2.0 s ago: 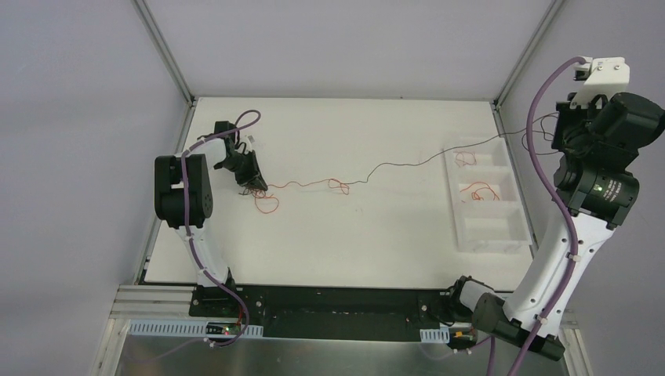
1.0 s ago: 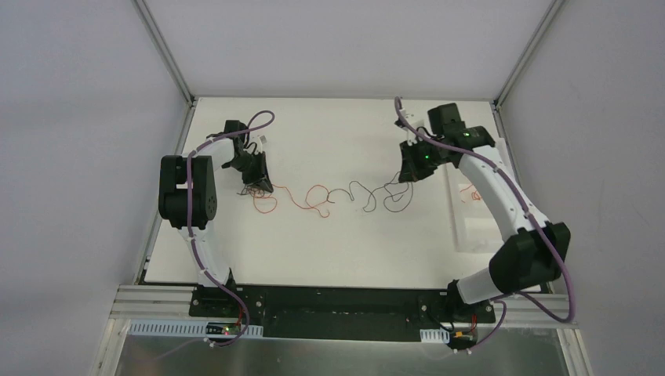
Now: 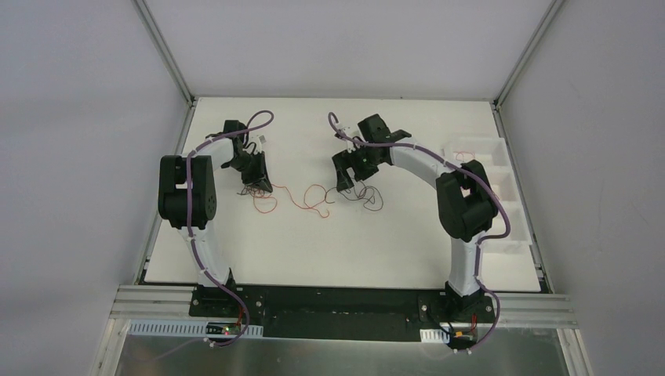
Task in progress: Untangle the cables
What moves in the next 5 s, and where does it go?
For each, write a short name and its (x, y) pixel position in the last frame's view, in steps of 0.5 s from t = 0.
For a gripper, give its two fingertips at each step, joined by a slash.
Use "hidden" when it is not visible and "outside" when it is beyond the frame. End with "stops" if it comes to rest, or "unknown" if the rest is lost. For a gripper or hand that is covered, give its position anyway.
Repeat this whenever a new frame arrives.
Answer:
long dark brown cable: (361, 195) (398, 190) (448, 184) (488, 186) (467, 202) (485, 225) (482, 223) (485, 224) stops
long orange cable: (294, 199) (310, 194) (332, 186) (290, 192) (281, 193) (281, 193) (281, 193) (282, 189) (283, 185) (284, 184) (329, 188)
short dark cable: (251, 190) (246, 190) (239, 189) (237, 190) (237, 190) (237, 190) (237, 190) (236, 189) (234, 188) (234, 188) (295, 194)
robot's left gripper: (271, 190)/(272, 190) (269, 190)/(270, 190) (249, 193)/(249, 193) (246, 193)/(246, 193) (246, 193)/(247, 193) (247, 193)/(247, 193) (248, 195)/(249, 194) (301, 204)/(302, 204) (284, 179)/(299, 174) (228, 198)/(242, 192) (305, 202)/(310, 202)
robot's right gripper: (338, 190)/(354, 180) (352, 189)/(352, 189) (450, 165)/(450, 165) (491, 153)/(491, 153) (472, 184)/(472, 184) (487, 218)/(487, 218) (486, 229)/(495, 224) (479, 208)/(499, 200) (405, 192)/(421, 184) (369, 178)/(385, 171) (369, 183)/(382, 177)

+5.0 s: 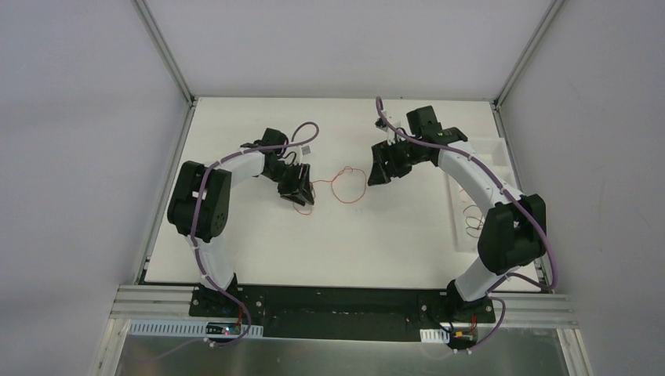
long orange cable: (332, 188) (334, 190) (334, 190) (336, 191) (339, 192) (341, 197) (344, 202) (368, 203) (372, 201) (360, 197) (365, 207)
short dark cable: (299, 194) (302, 190) (302, 190) (306, 190) (311, 191) (308, 190) (305, 189) (248, 187) (255, 181) (273, 184) (273, 184)
robot's left gripper: (304, 202)/(312, 201) (283, 177)/(294, 175) (288, 188)/(298, 184) (297, 194)/(306, 188) (298, 204)/(308, 194) (305, 199)/(309, 194) (279, 188)/(280, 187) (234, 195)/(234, 194) (238, 193)/(239, 193) (260, 195)/(261, 195) (261, 197)/(261, 197)
robot's right gripper: (369, 183)/(381, 177) (351, 188)/(363, 182) (319, 195)/(334, 191) (310, 202)/(320, 199) (315, 202)/(317, 202) (317, 205)/(317, 205) (357, 223)/(357, 223) (400, 217)/(400, 217) (399, 213)/(399, 213) (356, 178)/(361, 176) (373, 190)/(387, 182)

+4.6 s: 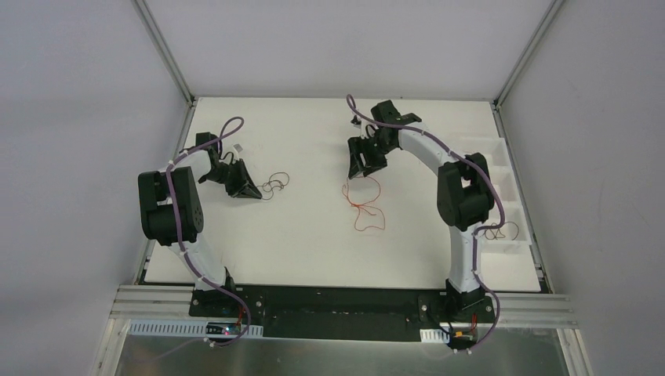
long orange cable: (364, 204) (365, 208) (365, 210) (362, 205) (363, 205) (368, 203) (413, 187) (472, 183) (477, 184) (481, 187) (484, 189)
short dark cable: (273, 184) (273, 184) (273, 184) (273, 184) (273, 184) (275, 184) (280, 184) (283, 184) (284, 184) (284, 184) (294, 188)
robot's left gripper: (260, 195)/(261, 195) (261, 197)/(262, 197) (261, 197)/(262, 197) (261, 197)/(262, 197) (261, 196)/(262, 196) (264, 196)/(264, 196) (274, 194)/(274, 194) stops
robot's right gripper: (351, 177)/(363, 174) (378, 207)/(390, 195) (379, 214)/(379, 214) (366, 204)/(368, 193) (359, 206)/(361, 195) (368, 197)/(368, 197) (416, 167)/(416, 167) (474, 166)/(474, 166) (482, 164)/(482, 164) (496, 185)/(496, 185) (490, 176)/(501, 175)

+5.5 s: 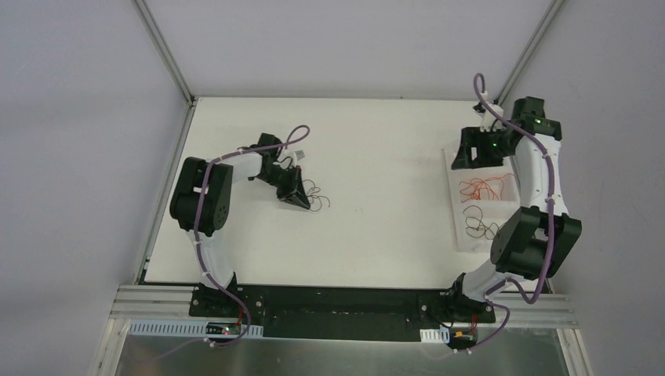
short dark cable: (315, 195) (342, 200) (342, 200) (344, 201) (346, 201) (406, 208) (470, 230) (477, 230) stops
robot's left gripper: (309, 205)/(310, 205) (296, 184)/(310, 177) (267, 196)/(287, 190) (261, 199)/(283, 194) (261, 198)/(283, 193) (267, 192)/(288, 189) (278, 196)/(298, 192) (275, 199)/(295, 195) (274, 198)/(294, 195) (266, 193)/(288, 190) (229, 149)/(256, 146)
robot's right gripper: (453, 167)/(471, 166) (401, 195)/(420, 187) (347, 213)/(359, 194) (344, 201)/(348, 194) (351, 200)/(351, 200) (428, 201)/(428, 201) (476, 231)/(476, 231) (489, 233)/(489, 233) (491, 232)/(508, 226) (474, 196)/(504, 187) (410, 150)/(436, 144)

